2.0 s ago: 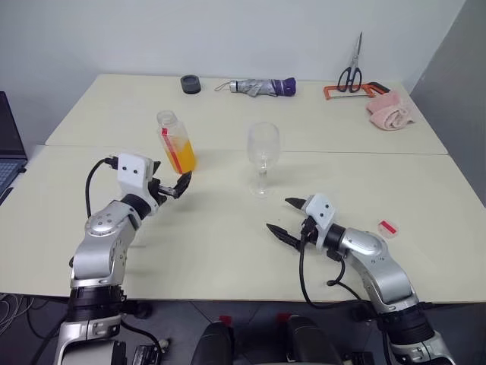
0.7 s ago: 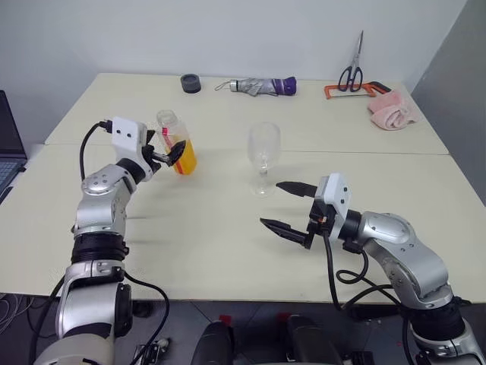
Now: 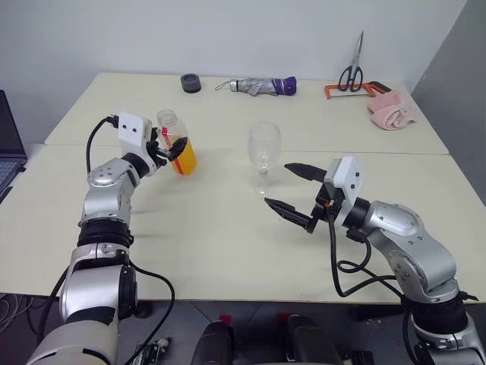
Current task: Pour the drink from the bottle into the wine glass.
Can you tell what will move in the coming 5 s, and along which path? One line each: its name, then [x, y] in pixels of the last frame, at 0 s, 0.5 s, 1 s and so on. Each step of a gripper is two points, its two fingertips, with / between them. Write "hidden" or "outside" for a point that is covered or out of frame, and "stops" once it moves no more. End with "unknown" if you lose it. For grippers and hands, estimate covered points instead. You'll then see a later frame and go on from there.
clear bottle of orange drink: [176, 142] [175, 141] [197, 130] [218, 119] [229, 114] [234, 110] [237, 104] [240, 100] [240, 98] stops
left gripper: [187, 137]/[160, 127] [182, 135]/[162, 128] [207, 127]/[188, 118] [232, 119]/[214, 107] [247, 116]/[232, 98] [249, 114]/[242, 92] [247, 113]/[247, 90] [248, 113]/[251, 90] [249, 111]/[252, 89] stops
right gripper: [284, 166]/[264, 198] [285, 165]/[265, 198] [293, 155]/[270, 188] [302, 145]/[275, 178] [303, 144]/[276, 174] [308, 148]/[282, 177] [314, 149]/[287, 179] [322, 149]/[294, 179] [325, 149]/[297, 178] [329, 152]/[301, 180] [329, 153]/[301, 182]

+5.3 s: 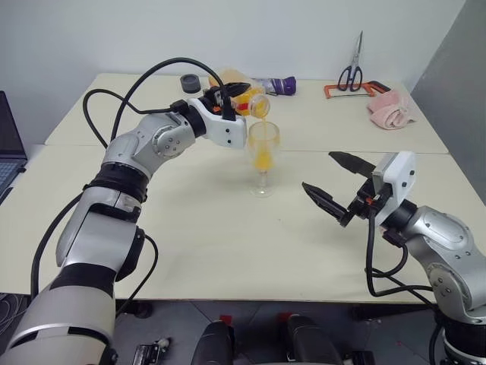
clear bottle of orange drink: [239, 94] [239, 94] [238, 92] [238, 92] [237, 91] [237, 90] [237, 90] [237, 90] [232, 95] [216, 96] [188, 119]
left gripper: [246, 108]/[251, 85] [246, 108]/[250, 84] [245, 106]/[250, 82] [245, 105]/[250, 81] [245, 104]/[250, 80] [245, 103]/[250, 80] [245, 103]/[250, 80] [245, 103]/[250, 80] [244, 103]/[240, 79] [234, 94]/[214, 78] [200, 114]/[179, 103]
right gripper: [329, 154]/[301, 182] [334, 149]/[306, 179] [332, 151]/[305, 183] [332, 153]/[305, 185] [331, 154]/[305, 185] [331, 155]/[304, 186] [329, 156]/[303, 187] [328, 157]/[302, 189] [325, 155]/[299, 187] [320, 152]/[294, 185] [295, 165]/[275, 200]

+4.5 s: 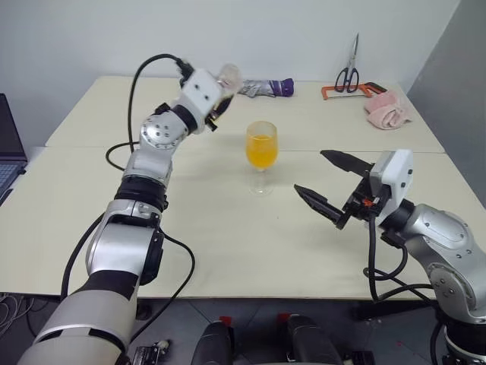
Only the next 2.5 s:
clear bottle of orange drink: [216, 96] [188, 119] [160, 143] stops
left gripper: [234, 94]/[214, 78] [200, 114]/[179, 103] [166, 133]/[144, 129] [173, 137]/[141, 131] [177, 140]/[141, 134] [177, 150]/[142, 143]
right gripper: [320, 152]/[294, 185] [295, 165]/[275, 200] [270, 178]/[255, 214] [271, 163]/[254, 198] [279, 158]/[259, 192] [310, 166]/[288, 195]

